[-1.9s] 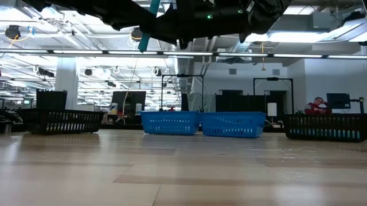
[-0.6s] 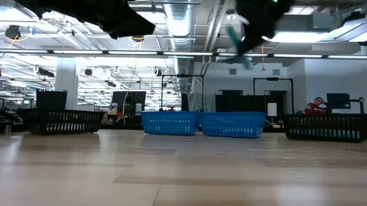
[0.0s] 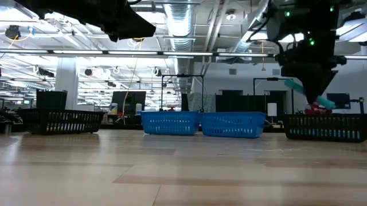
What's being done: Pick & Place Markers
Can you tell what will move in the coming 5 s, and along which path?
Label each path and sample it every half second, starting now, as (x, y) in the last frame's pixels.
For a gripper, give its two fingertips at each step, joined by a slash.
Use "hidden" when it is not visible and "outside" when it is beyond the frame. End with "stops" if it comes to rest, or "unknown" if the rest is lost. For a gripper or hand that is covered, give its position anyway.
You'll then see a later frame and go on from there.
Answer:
teal marker: (310, 94) (317, 124) stops
pink marker: hidden hidden hidden hidden hidden hidden hidden (125, 48) (149, 32) (153, 35) (158, 39)
robot's left gripper: (153, 33)/(155, 30) (153, 33)/(155, 30) (153, 33)/(155, 30) (124, 66)/(115, 61) (10, 99)/outside outside (4, 139)/outside (135, 47)/(134, 46) (154, 33)/(154, 31) (155, 34)/(155, 32) (163, 39)/(163, 37)
robot's right gripper: (311, 102)/(314, 100) (324, 114)/(330, 112) (291, 108)/(295, 107) (237, 81)/(239, 83) (237, 80)/(239, 82) (237, 80)/(239, 82) (237, 80)/(239, 82) (212, 58)/(215, 61) (177, 17)/(178, 20) (159, 11)/(161, 14) (156, 10)/(158, 15)

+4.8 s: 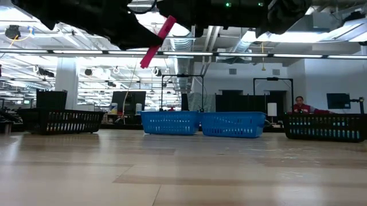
pink marker: (158, 42) (157, 36) (158, 31) (161, 30) (227, 55) (309, 89) (325, 102) (331, 112) (331, 117) (327, 121) (325, 124)
robot's left gripper: (162, 43)/(162, 41) (162, 33)/(162, 31) (162, 33)/(162, 31) (162, 34)/(162, 31) (162, 35)/(162, 31) (161, 35)/(162, 31) (161, 35)/(162, 32) (161, 35)/(162, 32) (161, 35)/(162, 32) (161, 35)/(162, 32) (159, 39)/(160, 38)
robot's right gripper: (157, 5)/(159, 10) (157, 15)/(158, 20) (157, 16)/(158, 18) (158, 15)/(159, 18) (210, 37)/(211, 39) (300, 87)/(303, 86) (310, 101)/(312, 100) (314, 110)/(316, 108) (311, 111)/(316, 108) (280, 103)/(283, 102) (241, 70)/(239, 69)

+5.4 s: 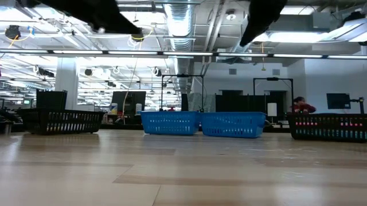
robot's left gripper: (141, 32)/(141, 32) (106, 34)/(106, 34) (84, 15)/(84, 15) (72, 0)/(72, 0) (83, 16)/(82, 16) (84, 17)/(84, 17) (88, 28)/(87, 27) (91, 42)/(91, 42) (92, 48)/(91, 48) stops
robot's right gripper: (241, 47)/(240, 48) (264, 13)/(261, 17) (295, 8)/(291, 13) (311, 1)/(305, 8) (297, 12)/(292, 18) (290, 32)/(285, 38) (289, 46)/(284, 51) stops

